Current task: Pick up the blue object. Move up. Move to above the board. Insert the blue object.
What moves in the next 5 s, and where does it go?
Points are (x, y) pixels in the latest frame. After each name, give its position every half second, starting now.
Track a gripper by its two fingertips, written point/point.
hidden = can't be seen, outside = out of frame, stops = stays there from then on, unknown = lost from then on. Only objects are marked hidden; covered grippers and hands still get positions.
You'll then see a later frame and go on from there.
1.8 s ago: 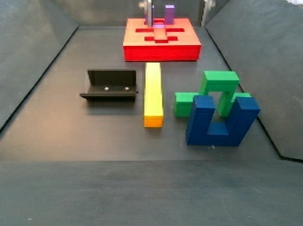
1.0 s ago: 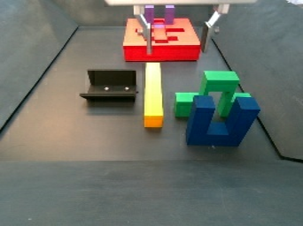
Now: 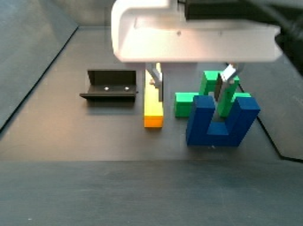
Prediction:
blue U-shaped block: (221, 122) (221, 122) (221, 122) (221, 122) (220, 122) (218, 120) (220, 120) (224, 111) (232, 85) (255, 20) (236, 4)
gripper: (161, 96)/(213, 97) (172, 100)/(223, 101) (170, 109)/(219, 110) (171, 112)/(218, 114) (180, 112)/(209, 113) (184, 111)/(206, 111) (186, 112)/(208, 112) (186, 107)/(207, 108) (189, 84)/(214, 85) outside outside

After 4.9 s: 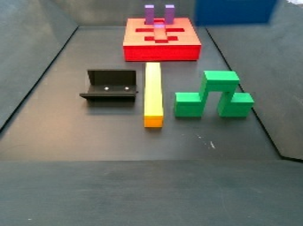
blue U-shaped block: (236, 4) hidden hidden hidden hidden hidden (160, 9) (162, 14) (163, 19) (162, 22) (160, 23)
gripper: outside outside outside outside outside outside outside (145, 6)/(158, 6) (143, 10)/(156, 10) (142, 13)/(155, 13) (140, 13)/(153, 14)

